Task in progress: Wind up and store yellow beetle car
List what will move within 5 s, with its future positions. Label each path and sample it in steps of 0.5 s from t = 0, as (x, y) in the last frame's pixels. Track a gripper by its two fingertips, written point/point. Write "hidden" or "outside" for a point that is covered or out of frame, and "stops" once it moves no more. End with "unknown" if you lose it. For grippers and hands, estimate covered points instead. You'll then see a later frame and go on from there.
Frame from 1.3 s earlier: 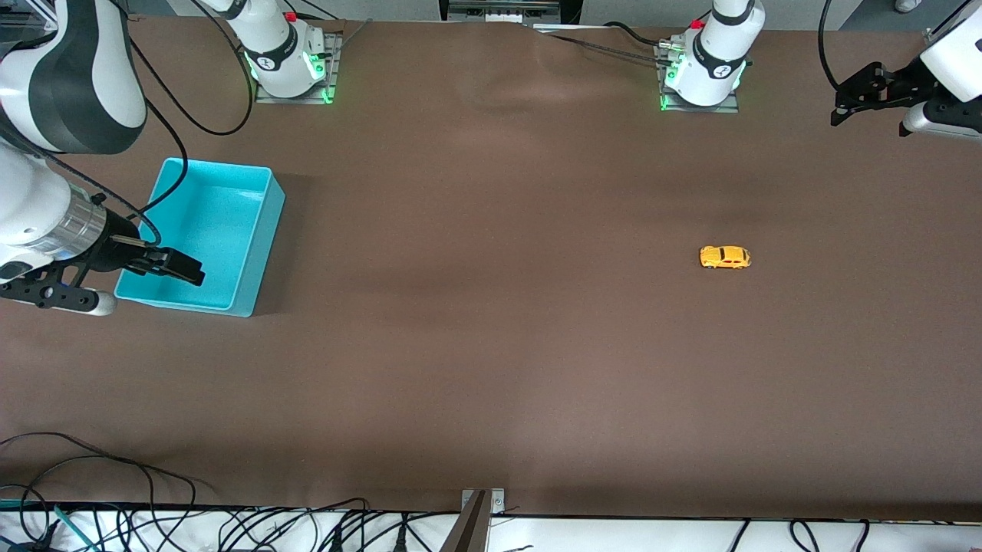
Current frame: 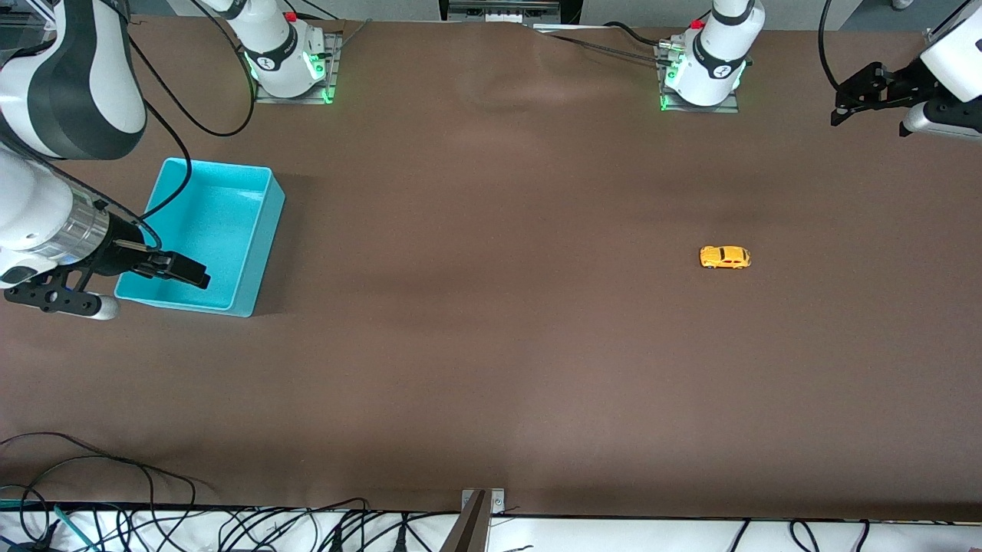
robot's left gripper: (837, 118)/(900, 129) (837, 118)/(900, 129) (837, 118)/(900, 129) (837, 118)/(900, 129) (836, 128)/(899, 138) (836, 128)/(899, 139) (837, 128)/(900, 139) (837, 130)/(902, 142) (840, 168)/(904, 177) (824, 206)/(881, 212) (793, 227)/(843, 231)
robot's right gripper: (156, 273)/(205, 282) (157, 274)/(206, 283) (158, 274)/(207, 283) (144, 275)/(192, 286) stops

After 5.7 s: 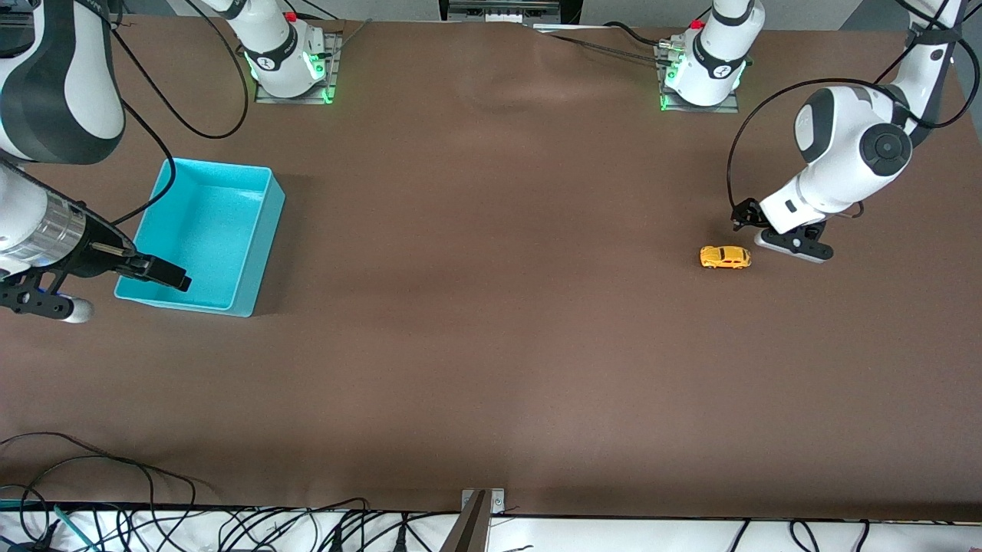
yellow beetle toy car: (724, 258) (724, 258) (724, 258) (724, 261) (724, 264) (725, 265) (726, 265) (740, 264) (773, 264) stops
robot's left gripper: (736, 225)/(777, 238) (733, 225)/(763, 254) (730, 231)/(741, 268) (726, 237)/(733, 272) (726, 251)/(730, 273) (726, 254)/(729, 271) (726, 254)/(729, 271) (740, 254)/(743, 271) (778, 253)/(781, 270) (786, 253)/(790, 270) (784, 256)/(790, 280)

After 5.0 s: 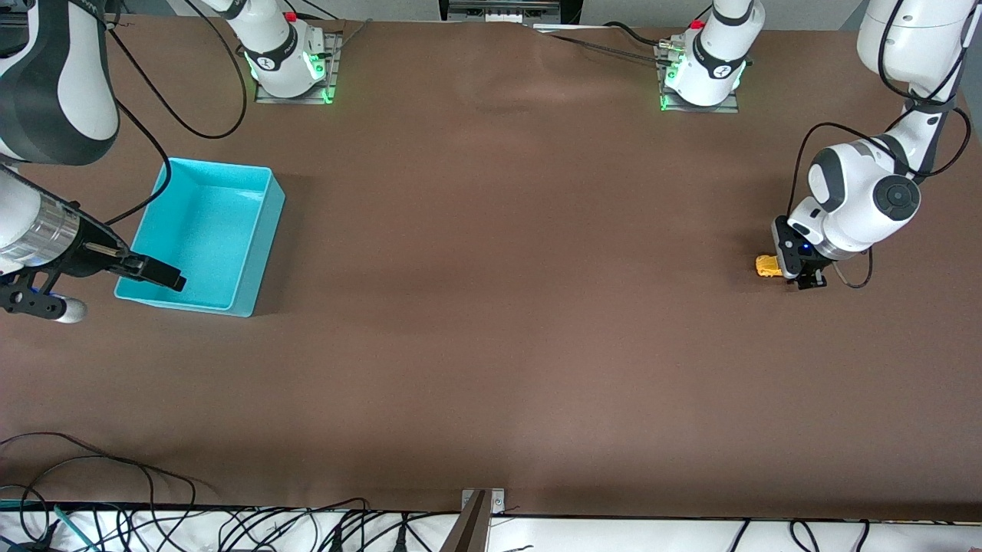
yellow beetle toy car: (779, 267) (699, 265) (581, 265) (414, 267) (359, 268) (323, 269) (290, 270) stops
robot's left gripper: (784, 256)/(790, 281) (790, 260)/(800, 297) (791, 257)/(801, 294) (818, 249)/(833, 289) (843, 229)/(864, 270) (866, 182)/(908, 225) (882, 136)/(938, 173) (870, 129)/(932, 155) (861, 121)/(924, 133) (846, 124)/(908, 133) (845, 126)/(907, 135)
robot's right gripper: (133, 272)/(181, 284) (133, 272)/(181, 284) (133, 272)/(181, 284) (133, 272)/(181, 284) (133, 272)/(181, 284) (135, 273)/(183, 285) (163, 279)/(212, 289) (261, 269)/(311, 264) (283, 279)/(322, 251) (295, 300)/(316, 261) (302, 286)/(318, 249)

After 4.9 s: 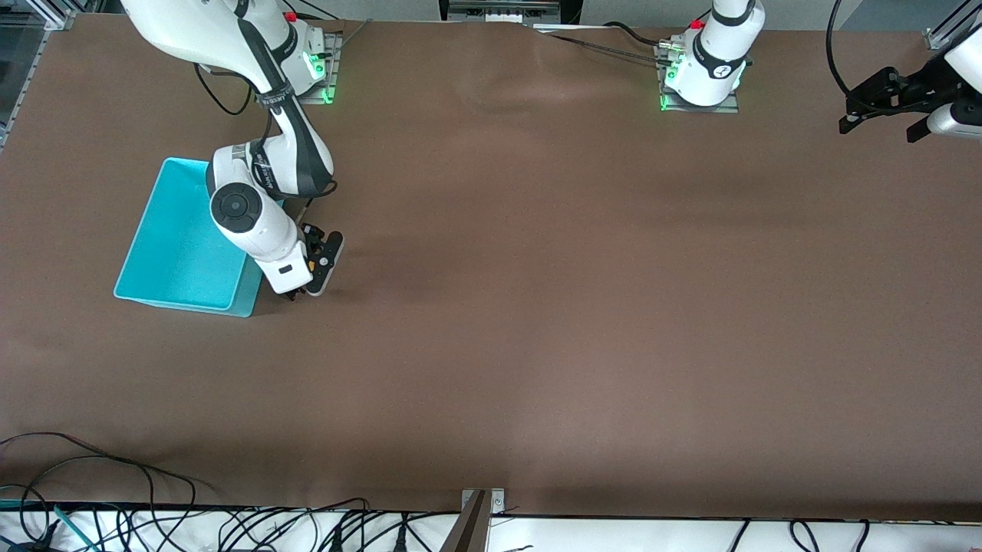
yellow beetle toy car: (290, 270) (290, 270) (294, 272) (298, 274) (299, 275) (246, 258) (219, 235) (217, 222) stops
robot's right gripper: (302, 288)/(318, 251) (280, 285)/(295, 248) (275, 281)/(289, 245) (284, 274)/(292, 253) (286, 279)/(295, 261) (221, 263)/(234, 244) (211, 232)/(224, 216) (201, 221)/(214, 207) (203, 224)/(215, 210) (199, 223)/(211, 210) (196, 227)/(211, 210)

